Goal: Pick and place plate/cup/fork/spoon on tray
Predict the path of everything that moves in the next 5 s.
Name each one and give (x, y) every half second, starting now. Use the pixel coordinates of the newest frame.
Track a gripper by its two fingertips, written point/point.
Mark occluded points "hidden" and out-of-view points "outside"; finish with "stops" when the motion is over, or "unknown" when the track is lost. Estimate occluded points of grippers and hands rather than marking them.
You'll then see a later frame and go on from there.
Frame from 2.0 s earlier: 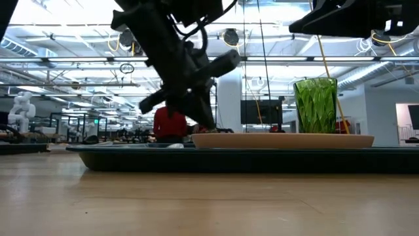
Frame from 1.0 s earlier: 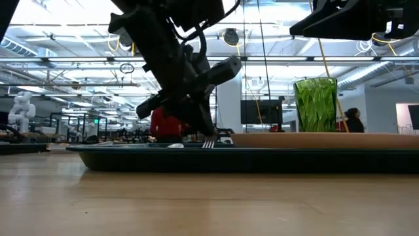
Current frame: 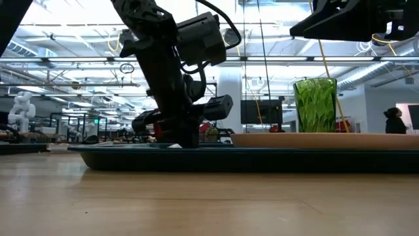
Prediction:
peach plate: (329, 141) (329, 141) (329, 141) (329, 141) (323, 132) (283, 141) (283, 141) (283, 141) (277, 141) (270, 142) (270, 142)
robot's left gripper: (196, 153)/(197, 153) (233, 112)/(234, 112) (242, 111)/(243, 110) (252, 120)/(253, 120) (234, 142)/(235, 141) (208, 124)/(208, 123) (232, 109)/(233, 109) (215, 138)/(216, 137) (203, 141)/(204, 141) (222, 92)/(223, 92) (218, 16)/(218, 15)
robot's right gripper: (303, 31)/(292, 31) (303, 31)/(292, 30) (303, 31)/(292, 30) (300, 31)/(295, 31) (301, 30)/(300, 30) (301, 33)/(301, 33) (303, 37)/(303, 37) (304, 43)/(304, 43) (305, 58)/(305, 58) (304, 40)/(304, 40) (329, 18)/(329, 18)

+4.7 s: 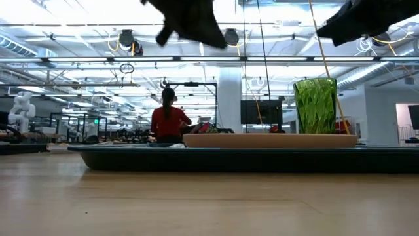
robot's left gripper: (226, 51)/(227, 50) (206, 28)/(206, 28) (188, 73)/(188, 73) (158, 62)/(158, 61) (138, 74)/(138, 74) (122, 61)/(122, 60) (117, 55)/(117, 55) (112, 62)/(111, 62) (110, 63)/(109, 62) (110, 59)/(109, 59) (111, 59)/(111, 58)
robot's right gripper: (317, 31)/(317, 31) (332, 16)/(332, 16) (330, 40)/(330, 40) (345, 49)/(345, 49) (350, 45)/(350, 45) (348, 43)/(348, 43) (345, 49)/(345, 49) (352, 43)/(352, 43) (362, 40)/(362, 40) (340, 58)/(340, 58) (328, 67)/(328, 67)

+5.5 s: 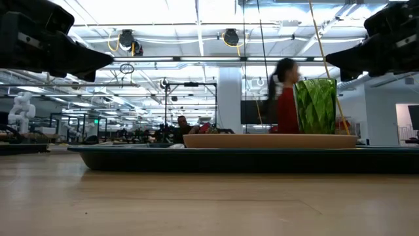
robot's left gripper: (112, 58)/(111, 58) (111, 54)/(111, 54) (109, 65)/(109, 64) (105, 66)/(105, 66) stops

